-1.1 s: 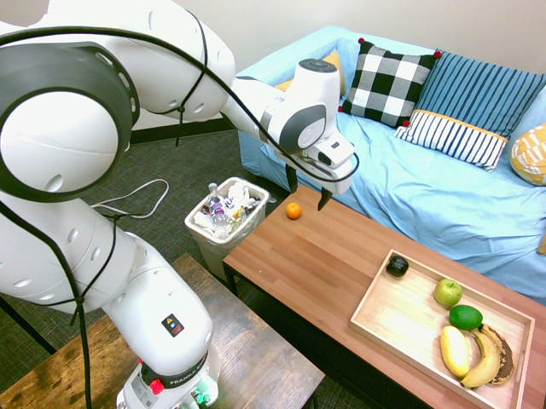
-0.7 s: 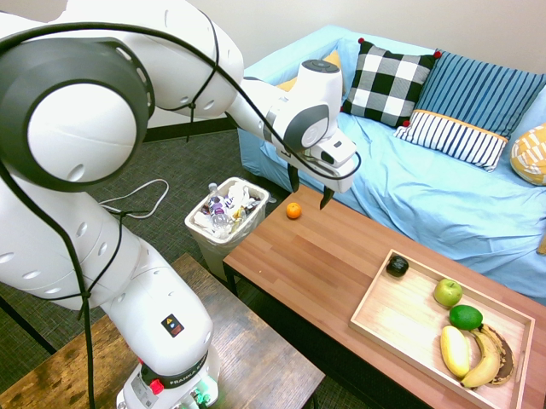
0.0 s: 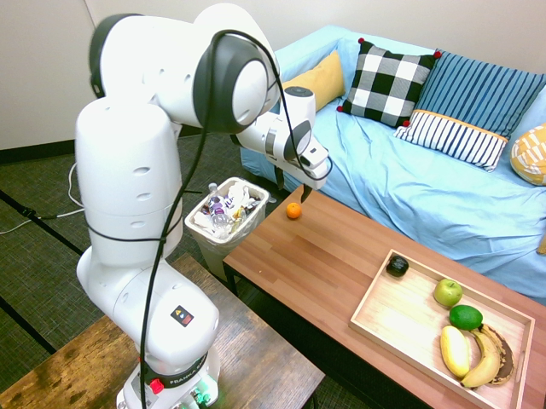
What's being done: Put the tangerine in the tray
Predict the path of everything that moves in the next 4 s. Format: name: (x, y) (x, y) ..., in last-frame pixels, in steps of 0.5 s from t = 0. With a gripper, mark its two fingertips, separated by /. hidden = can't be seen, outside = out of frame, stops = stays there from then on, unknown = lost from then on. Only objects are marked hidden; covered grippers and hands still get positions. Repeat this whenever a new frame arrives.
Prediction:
small orange tangerine: (293, 210) (293, 210) (293, 210) (293, 210) (300, 204) (309, 195) (374, 237) (402, 294) (409, 314)
gripper: (303, 200)/(284, 187) (302, 203)/(286, 193) (304, 210)/(288, 199) (302, 213)/(287, 202) (299, 214)/(288, 206) (312, 198)/(304, 192) (372, 234)/(364, 225) (406, 297)/(399, 286) (411, 322)/(405, 310)

